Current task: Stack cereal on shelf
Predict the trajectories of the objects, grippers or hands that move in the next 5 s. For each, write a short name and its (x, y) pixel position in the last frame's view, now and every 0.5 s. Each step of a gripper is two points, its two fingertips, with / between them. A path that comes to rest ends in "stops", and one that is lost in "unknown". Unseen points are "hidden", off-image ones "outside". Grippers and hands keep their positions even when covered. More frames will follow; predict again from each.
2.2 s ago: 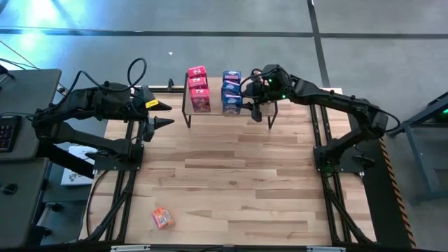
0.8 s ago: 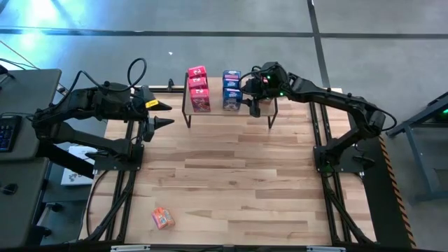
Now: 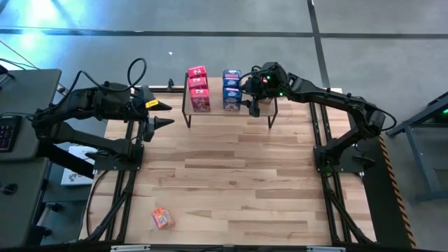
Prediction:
robot's right gripper: (236, 102)/(237, 90) (237, 102)/(238, 89) (240, 104)/(242, 90) (255, 114)/(257, 100) (277, 125)/(280, 111) (286, 133)/(288, 120) (284, 140)/(284, 128) (281, 142)/(282, 130) stops

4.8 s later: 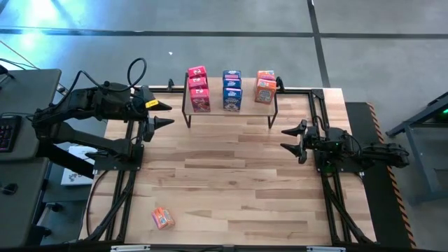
robot's left gripper: (172, 109)/(174, 120) (175, 107)/(177, 118) (178, 127)/(177, 140) (172, 158)/(167, 171) (161, 186)/(154, 199) (162, 202)/(152, 217) (166, 208)/(155, 223) (167, 211)/(157, 224) (167, 214)/(161, 222) (184, 208)/(179, 215) (212, 186)/(208, 193)

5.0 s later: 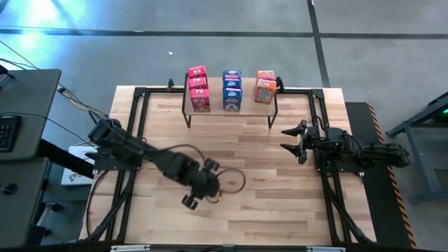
orange cereal box: hidden (226, 162) (226, 153) (227, 147) (229, 145) (230, 144) (230, 144) (235, 146) (242, 146) stops
robot's left gripper: (212, 186)/(208, 193) (219, 162)/(217, 169) (220, 147)/(219, 154) (220, 141)/(220, 148) (223, 140)/(224, 147) (224, 140)/(225, 147) (224, 140)/(225, 147) (227, 142)/(228, 149) (235, 142)/(235, 149) stops
robot's right gripper: (280, 144)/(281, 133) (280, 144)/(281, 132) (280, 144)/(281, 132) (280, 144)/(281, 133) (286, 138)/(286, 125) (282, 133)/(283, 119) (262, 140)/(262, 126) (245, 149)/(244, 135) (238, 152)/(238, 138) (238, 151)/(238, 138) (238, 149)/(238, 141)

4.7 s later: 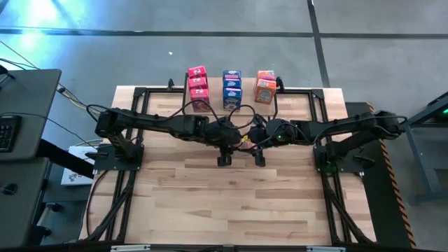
orange cereal box: (244, 145) (244, 145) (244, 144) (244, 144) (244, 143) (245, 142) (254, 131) (259, 123) (263, 116) (267, 109) (265, 107)
robot's left gripper: (238, 141)/(238, 149) (238, 141)/(238, 149) (238, 138)/(239, 149) (237, 137)/(239, 148) (238, 136)/(239, 147) (238, 131)/(239, 143) (232, 126)/(233, 138) (228, 127)/(228, 139) (226, 127)/(227, 139) (222, 127)/(223, 139) (204, 129)/(204, 141)
robot's right gripper: (238, 150)/(238, 140) (238, 149)/(238, 141) (238, 149)/(238, 141) (238, 148)/(238, 141) (240, 148)/(240, 140) (245, 146)/(245, 139) (255, 137)/(256, 129) (276, 114)/(278, 105) (278, 112)/(280, 105) (273, 111)/(274, 103) (270, 110)/(271, 102)

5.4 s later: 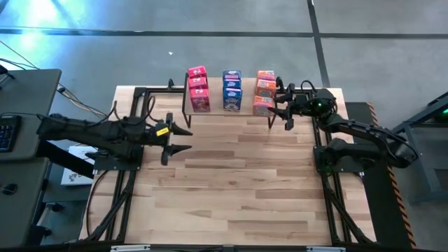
robot's left gripper: (193, 135)/(192, 146) (184, 138)/(183, 149) (179, 141)/(178, 152) stops
robot's right gripper: (267, 108)/(268, 100) (268, 105)/(268, 98) (268, 105)/(268, 98) (268, 105)/(268, 98) (267, 105)/(268, 98) (267, 106)/(268, 99) (267, 104)/(268, 97) (268, 104)/(269, 96) (267, 105)/(270, 96) (274, 104)/(277, 94) (269, 116)/(272, 106)

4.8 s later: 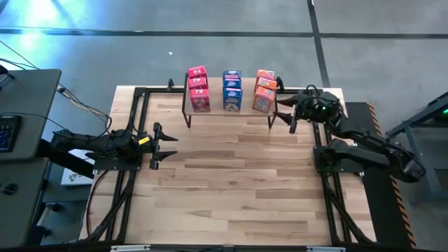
robot's right gripper: (273, 111)/(276, 101) (266, 120)/(268, 111) (261, 118)/(266, 109) (262, 116)/(267, 107) (266, 124)/(268, 114) (276, 134)/(276, 122) (277, 138)/(277, 127) (278, 140)/(277, 129) (277, 142)/(276, 131) (277, 147)/(275, 136) (276, 147)/(275, 137)

